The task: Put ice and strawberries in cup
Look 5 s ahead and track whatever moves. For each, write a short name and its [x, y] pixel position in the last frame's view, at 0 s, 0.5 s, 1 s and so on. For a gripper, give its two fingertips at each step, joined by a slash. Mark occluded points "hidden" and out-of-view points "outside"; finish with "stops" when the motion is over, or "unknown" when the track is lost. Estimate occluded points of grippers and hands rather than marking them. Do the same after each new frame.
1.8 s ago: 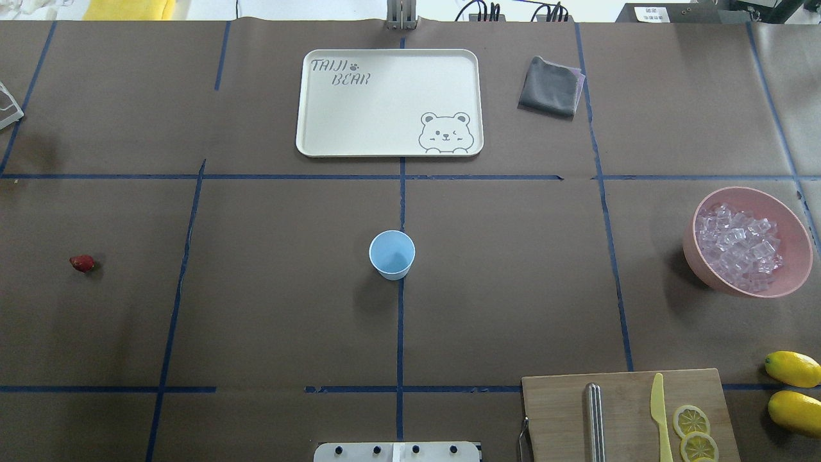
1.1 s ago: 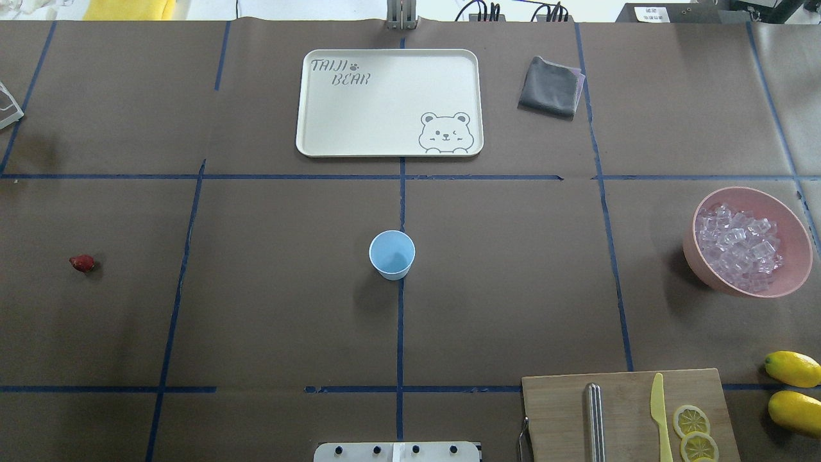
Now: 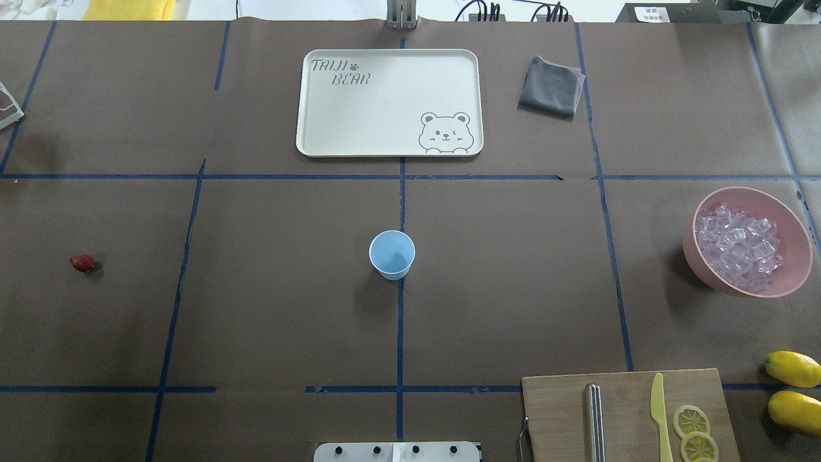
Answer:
robot's right gripper: outside outside outside [799, 183]/outside [780, 199]/outside [772, 210]/[800, 199] [762, 217]/[788, 206] [759, 223]/[783, 213] [755, 227]/[779, 217] [748, 229]/[772, 219] [748, 229]/[771, 219]

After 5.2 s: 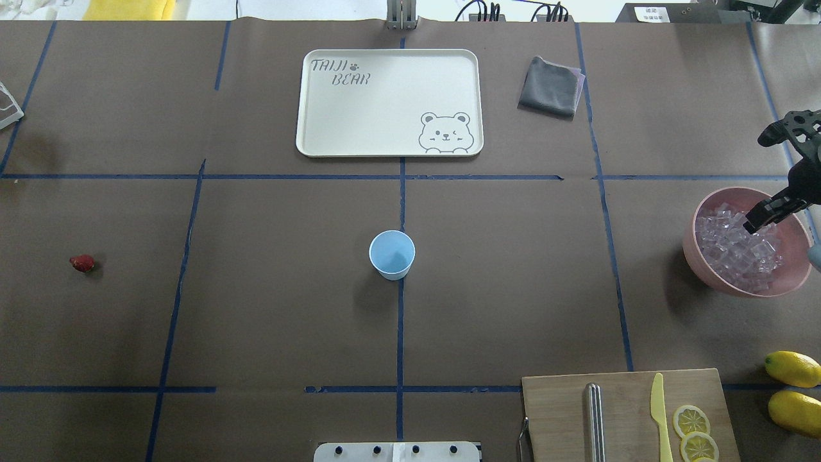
clear ice cube: [753, 228] [753, 229] [754, 229] [754, 224] [773, 213] [771, 188] [686, 182] [575, 186] [473, 212] [414, 224] [399, 232]
robot's right gripper: [749, 230]/[773, 221] [750, 232]/[773, 222] [753, 230]/[766, 224] [752, 226]/[762, 222] [772, 215]/[783, 210] [776, 191]/[788, 186] [698, 166]/[711, 162] [563, 187]/[577, 186] [462, 217]/[476, 216] [400, 224]/[415, 223] [381, 231]/[395, 229]

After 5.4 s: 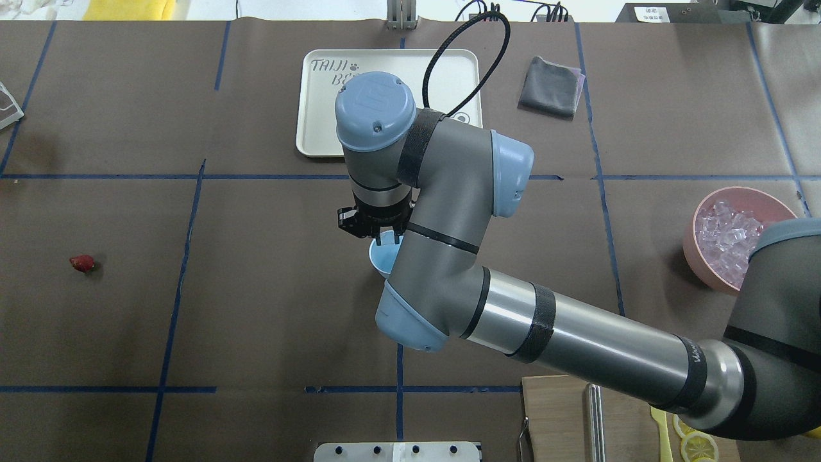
clear ice cube: [387, 239] [389, 250] [390, 261] stops
robot's right gripper: [381, 239]/[395, 238] [382, 240]/[396, 239] [371, 241]/[407, 237] [369, 233]/[411, 229] [422, 191]/[479, 190] [544, 180]/[602, 172] [653, 210]/[705, 191] [726, 231]/[773, 209] [748, 237]/[793, 217] [749, 243]/[793, 225] [743, 256]/[780, 238]

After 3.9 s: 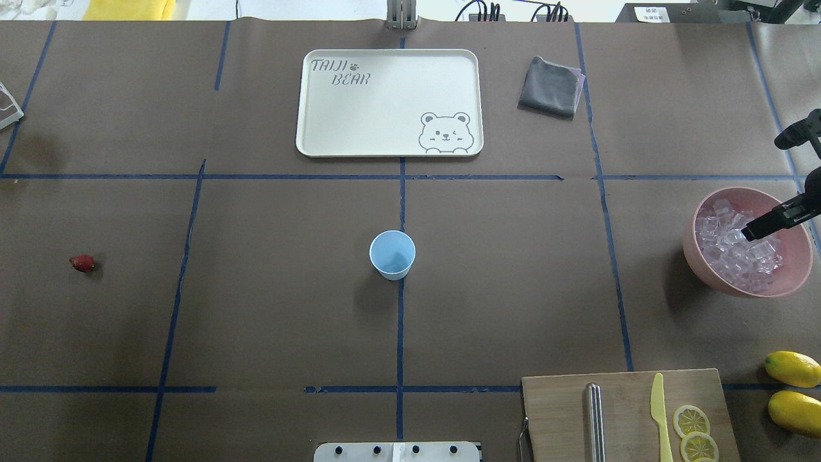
clear ice cube: [759, 258] [759, 258] [759, 258] [759, 258] [759, 258] [759, 258] [759, 258] [759, 258] [759, 258] [768, 251] [762, 224]
robot's right gripper: [746, 235]/[791, 215] [750, 241]/[794, 222] [744, 253]/[783, 235] [745, 260]/[781, 243] [750, 263]/[782, 248] [753, 263]/[778, 251] [752, 263]/[776, 251] [753, 261]/[773, 251] [756, 258]/[766, 253] [767, 255]/[778, 250] [774, 231]/[785, 225]

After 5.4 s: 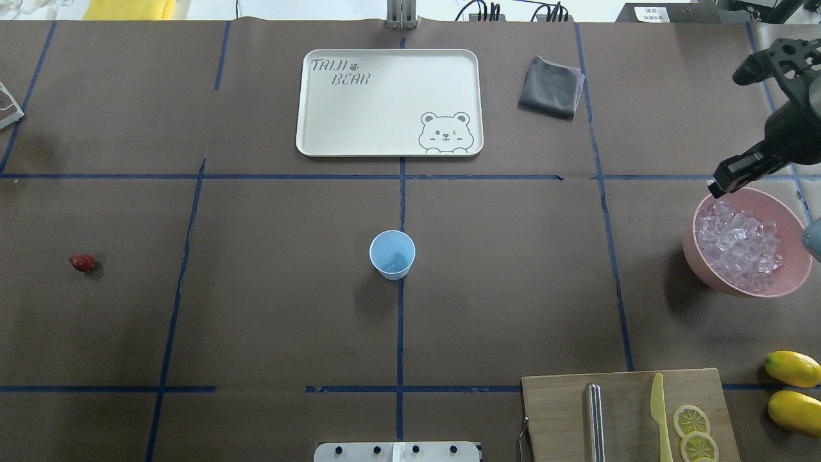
clear ice cube: [717, 191] [607, 198] [496, 205] [386, 212] [384, 220] [389, 239] [388, 247] [388, 259] stops
robot's right gripper: [711, 193]/[722, 189] [552, 174]/[565, 172] [432, 198]/[446, 196] [379, 218]/[391, 218] [381, 235]/[394, 234] [386, 243]/[398, 242] [386, 247]/[399, 246] [373, 248]/[412, 244] [368, 243]/[420, 238] [431, 198]/[489, 197] [565, 176]/[622, 169]

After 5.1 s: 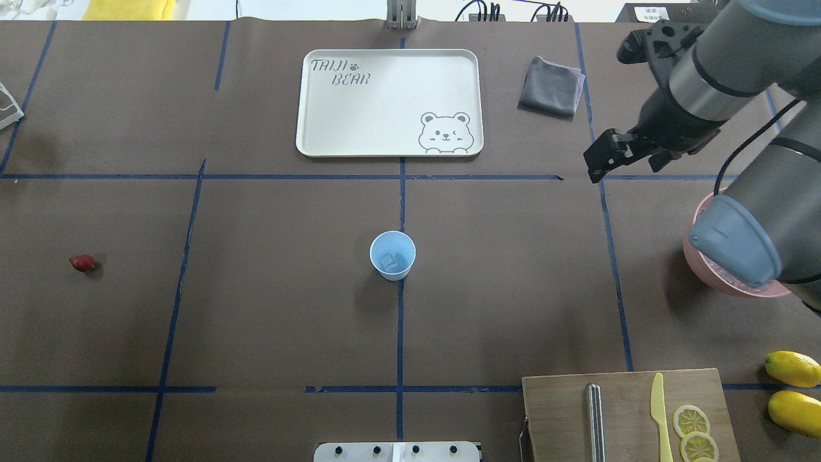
clear ice cube: hidden hidden [727, 243] [727, 243] [727, 243] [727, 243] [727, 243] [729, 243] [730, 244] [740, 234] [752, 212]
robot's right gripper: [589, 177]/[645, 168] [682, 206]/[732, 193] [722, 235]/[770, 223] [724, 238]/[771, 228] [721, 239]/[768, 230] [717, 244]/[763, 235] [715, 245]/[756, 236] [717, 246]/[750, 237] [724, 246]/[741, 240] [736, 235]/[747, 232] [750, 210]/[762, 208]

